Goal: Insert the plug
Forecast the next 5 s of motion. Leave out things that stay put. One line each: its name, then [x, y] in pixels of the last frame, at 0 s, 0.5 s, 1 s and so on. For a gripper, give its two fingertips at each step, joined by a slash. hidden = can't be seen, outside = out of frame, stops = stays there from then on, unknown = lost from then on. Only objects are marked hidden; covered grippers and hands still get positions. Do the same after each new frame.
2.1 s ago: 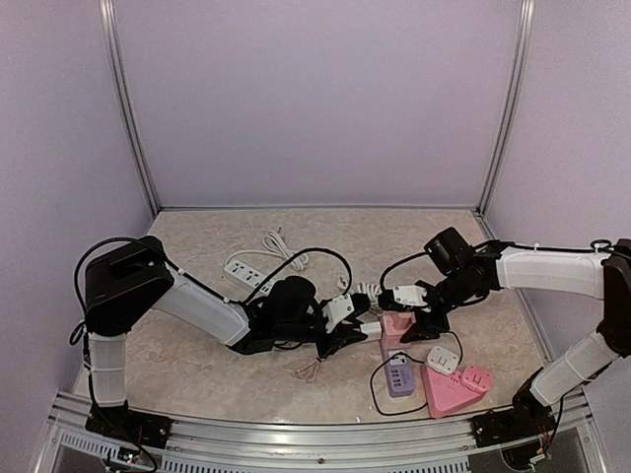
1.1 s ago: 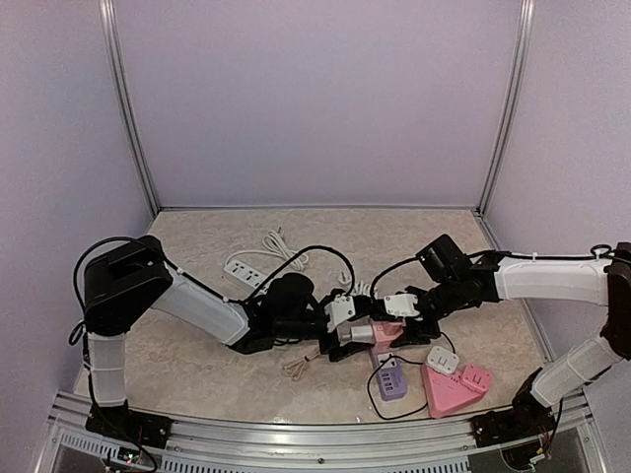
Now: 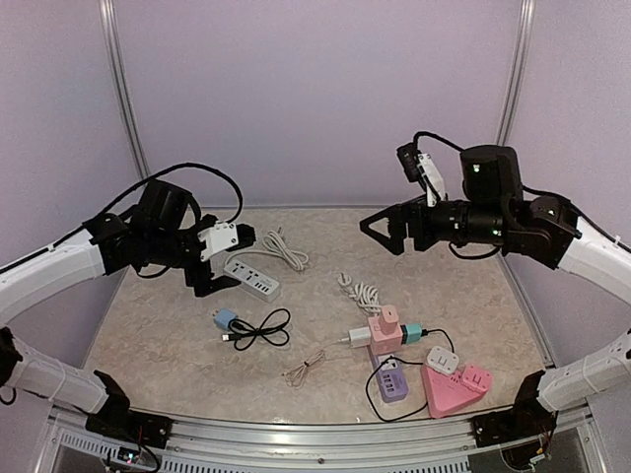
blue charger with black cable: [226, 319] [226, 319] [226, 319] [226, 319] [226, 319] [223, 325] [220, 333] [222, 331] [228, 328] [234, 338] [233, 357]
white power strip: [251, 280] [251, 280] [251, 280] [251, 280] [251, 280] [252, 307] [251, 320] [252, 318] [254, 314] stops
pink cube socket: [385, 333] hidden hidden [417, 302] [417, 302] [417, 302] [417, 302] [417, 302] hidden hidden hidden
purple power strip: [389, 375] [389, 375] [402, 361] [422, 338] stops
teal charger: [411, 333] hidden hidden [441, 301] [441, 301] [441, 301] [441, 301] hidden hidden hidden hidden
robot's left gripper: [231, 241]/[239, 284] [175, 296]/[186, 318] [208, 262]/[218, 283] [244, 256]/[237, 285] [255, 274]/[246, 294] [257, 307]/[255, 324] [241, 302]/[237, 328] [209, 336]/[202, 355] [220, 306]/[213, 326] [232, 322]/[223, 339] [236, 339]/[229, 357]
robot's right gripper: [361, 226]/[393, 213] [291, 364]/[326, 349] [349, 369]/[383, 353] [361, 339]/[397, 319] [341, 340]/[378, 316] [344, 319]/[388, 301] [338, 322]/[384, 307] [330, 298]/[375, 290] [326, 300]/[371, 293] [331, 306]/[376, 299] [330, 310]/[376, 302]

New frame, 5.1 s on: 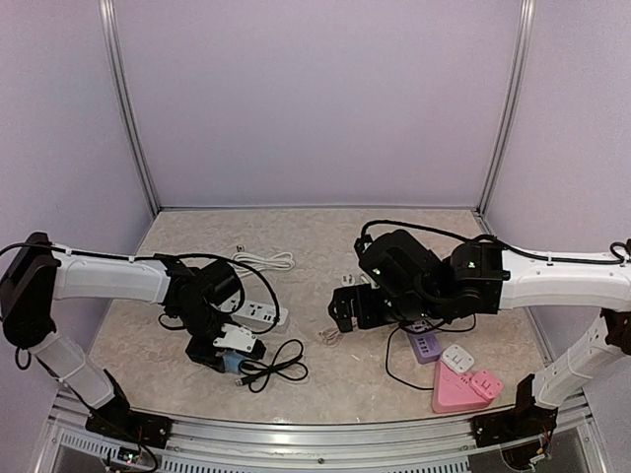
blue charger with black cable: [233, 362] [235, 361] [251, 298] [266, 233] [277, 209] [287, 202] [306, 228] [334, 265] [353, 278] [365, 275] [366, 276]
white power strip: [254, 313] [254, 313] [254, 313] [254, 313] [254, 313] [254, 313] [254, 313] [254, 313] [263, 322] [282, 339] [291, 340]
robot's left gripper: [230, 350]/[222, 371] [233, 352]/[227, 374] [242, 326]/[239, 342] [263, 224]/[264, 246] [277, 198]/[285, 219] [282, 198]/[290, 218] [280, 202]/[291, 243] [230, 290]/[220, 328] [245, 286]/[237, 317] [270, 326]/[265, 345] [283, 333]/[282, 364]
robot's right gripper: [330, 310]/[375, 303] [328, 313]/[373, 305] [380, 257]/[407, 268] [307, 196]/[333, 212] [285, 210]/[313, 220] [285, 191]/[302, 201] [285, 205]/[293, 208] [339, 259]/[347, 259] [341, 272]/[350, 271] [356, 272]/[364, 269] [366, 273]/[374, 269]

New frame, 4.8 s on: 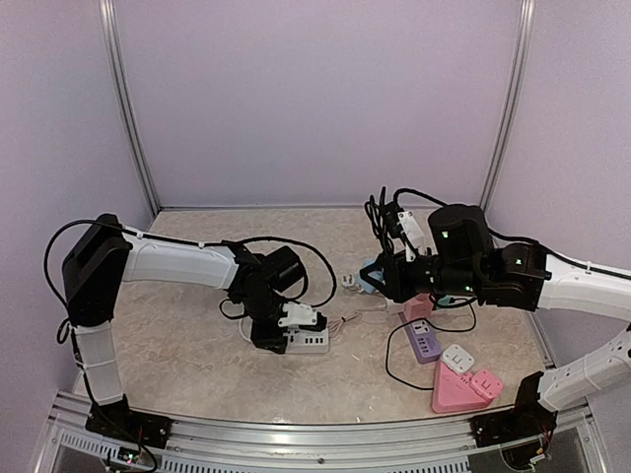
blue charger with black cable: [371, 276] [359, 276] [292, 291] [281, 313] [289, 324] stops
robot's left gripper: [283, 333]/[281, 353] [269, 309]/[266, 345] [168, 250]/[189, 266] [166, 249]/[188, 265] [176, 253]/[197, 272] [177, 254]/[197, 273] stops
robot's right gripper: [363, 272]/[372, 269] [352, 274]/[359, 268] [281, 297]/[281, 288] [280, 319]/[279, 311] [285, 328]/[284, 319] [291, 329]/[290, 321] [288, 332]/[287, 323] [286, 331]/[285, 322] [287, 333]/[286, 323] [288, 335]/[288, 326] [291, 348]/[293, 311]

